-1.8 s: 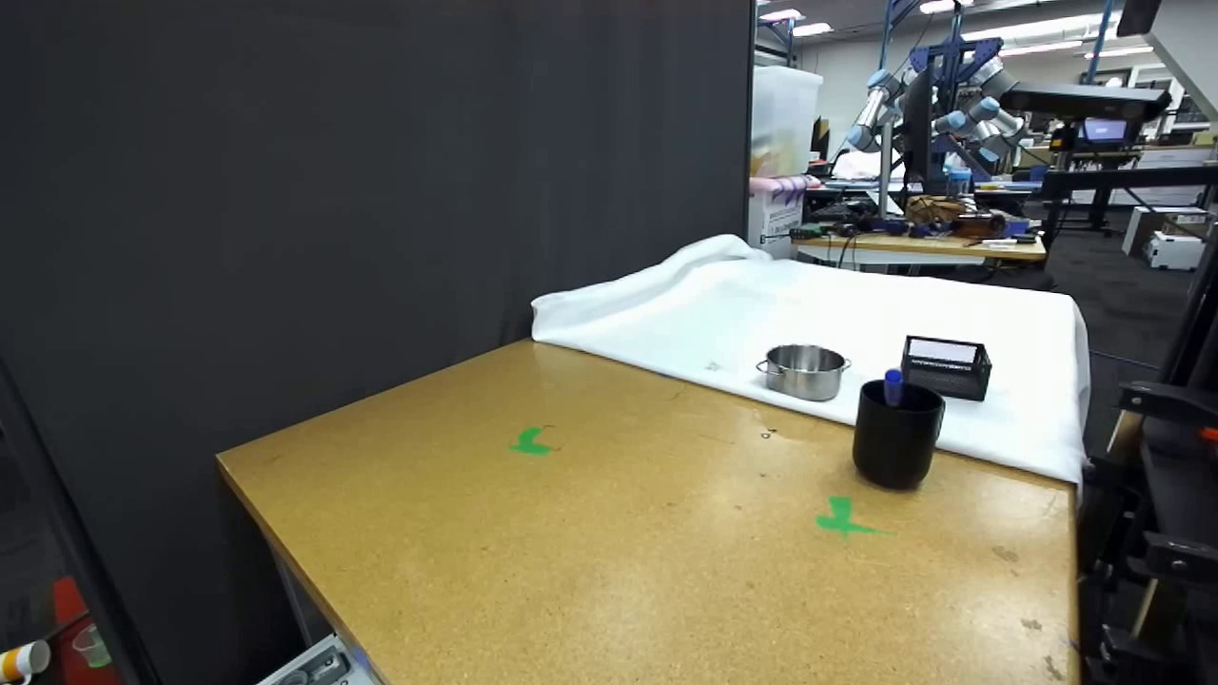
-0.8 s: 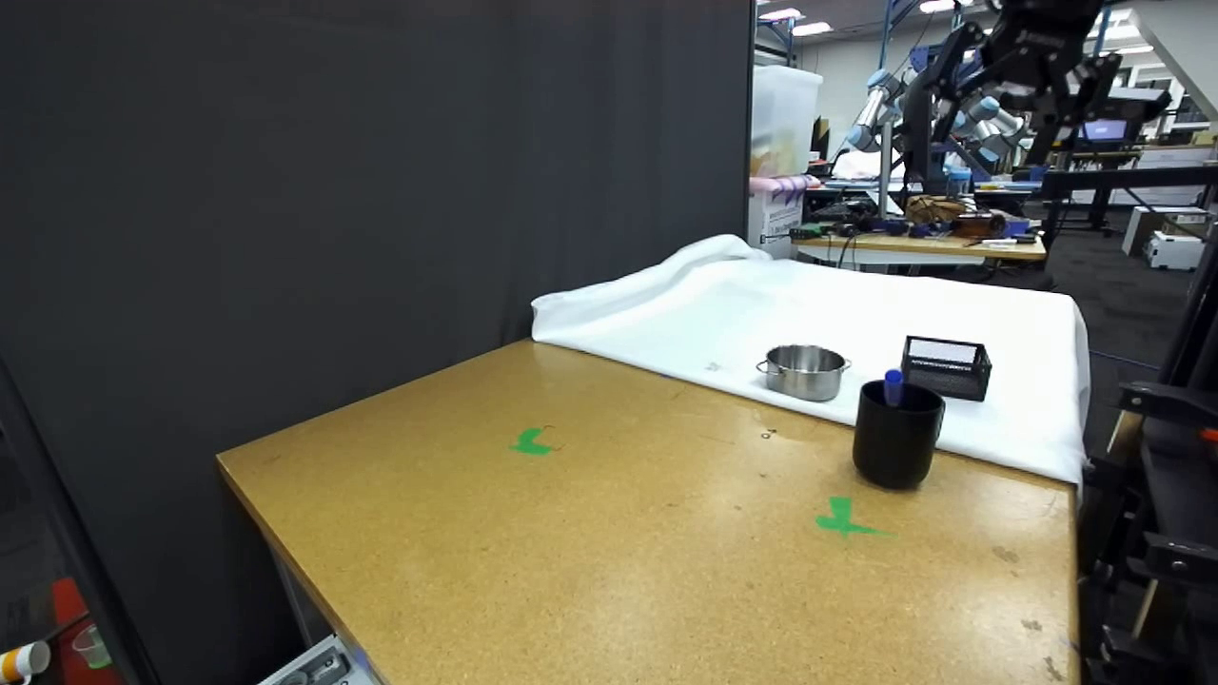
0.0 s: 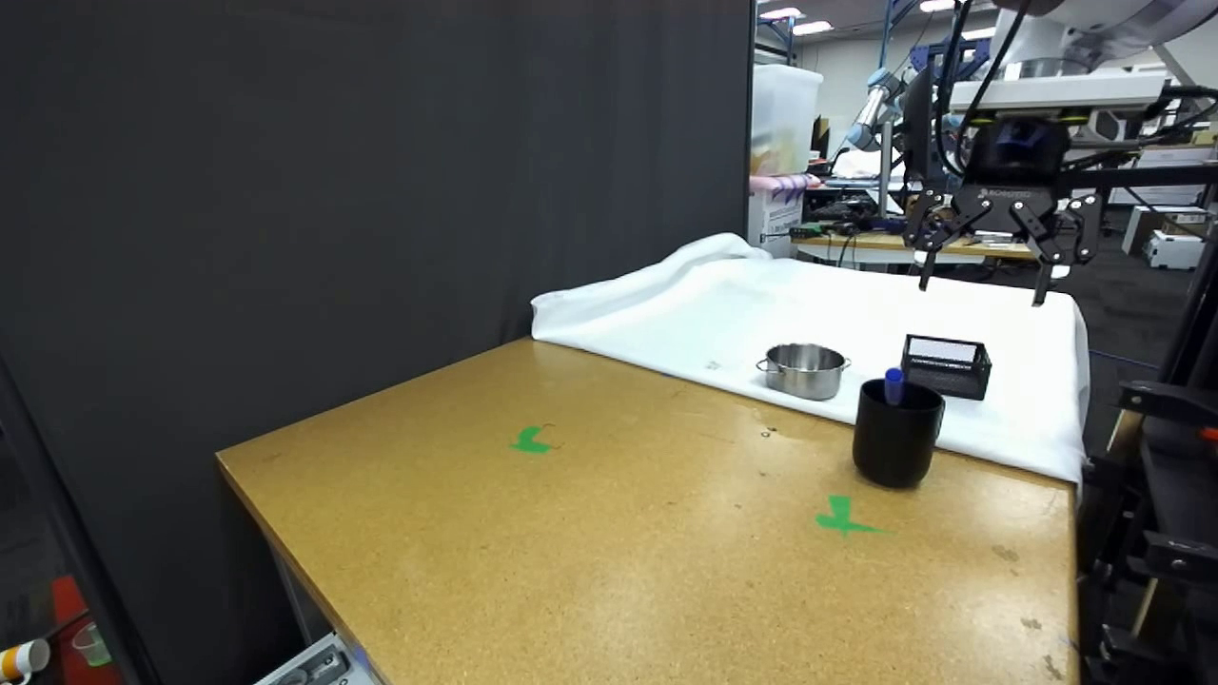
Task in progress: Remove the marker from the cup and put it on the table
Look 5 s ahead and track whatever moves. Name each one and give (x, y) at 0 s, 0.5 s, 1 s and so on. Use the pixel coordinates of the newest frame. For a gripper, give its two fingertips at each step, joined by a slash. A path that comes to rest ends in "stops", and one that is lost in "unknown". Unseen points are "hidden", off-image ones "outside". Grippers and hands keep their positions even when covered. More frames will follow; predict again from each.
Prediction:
gripper: (1029, 307)/(927, 292) (998, 305)/(903, 281) (1000, 310)/(905, 287) (978, 331)/(913, 316) (941, 365)/(886, 352) (909, 392)/(863, 381) (906, 390)/(861, 379) (913, 385)/(877, 375) (928, 396)/(888, 385) (953, 420)/(909, 409) (935, 405)/(892, 394)

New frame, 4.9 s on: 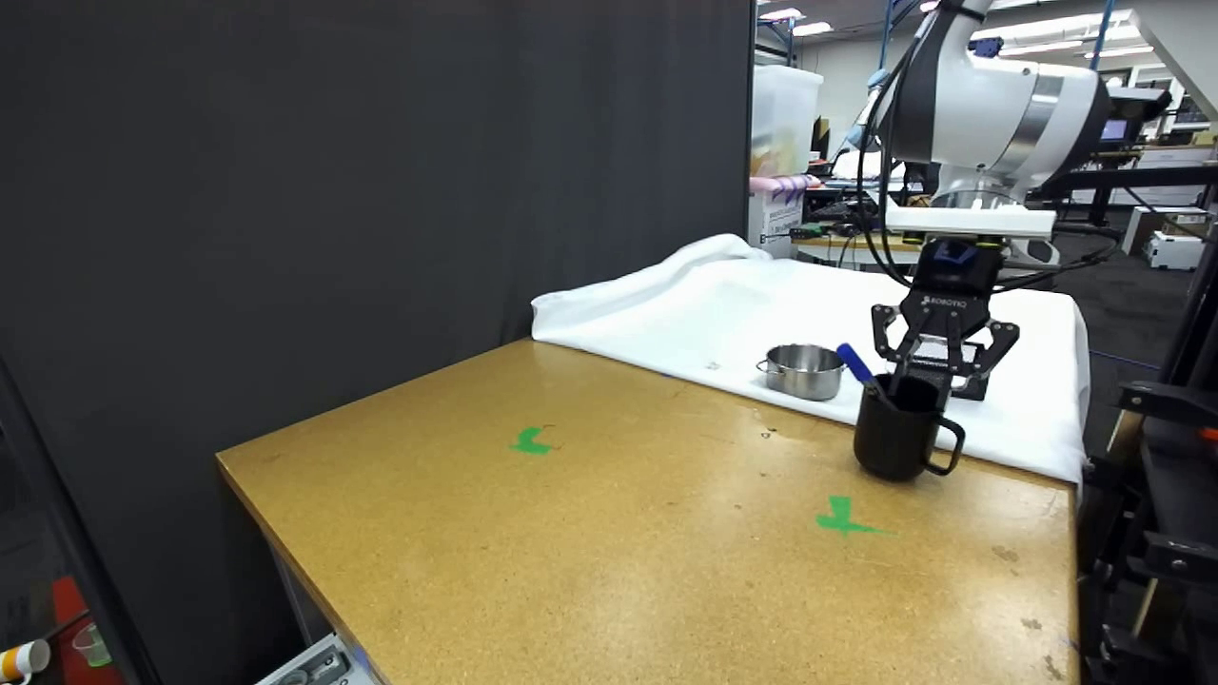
blue-capped marker: (885, 398) (883, 391) (887, 390) (889, 390) (886, 390) (883, 390) (881, 390) (883, 382) (888, 376) (915, 369) (946, 362)
black mug: (900, 426) (898, 426) (898, 426) (898, 426) (898, 426) (898, 426) (898, 426) (910, 413) (910, 408) (933, 404) (959, 401)
gripper: (941, 410)/(897, 399) (913, 376)/(871, 364) (910, 367)/(872, 354) (922, 357)/(885, 339) (897, 350)/(872, 332) (878, 354)/(861, 332) (860, 359)/(850, 337) (841, 362)/(839, 353) (842, 362)/(839, 354) (861, 346)/(859, 338) (918, 343)/(916, 334)

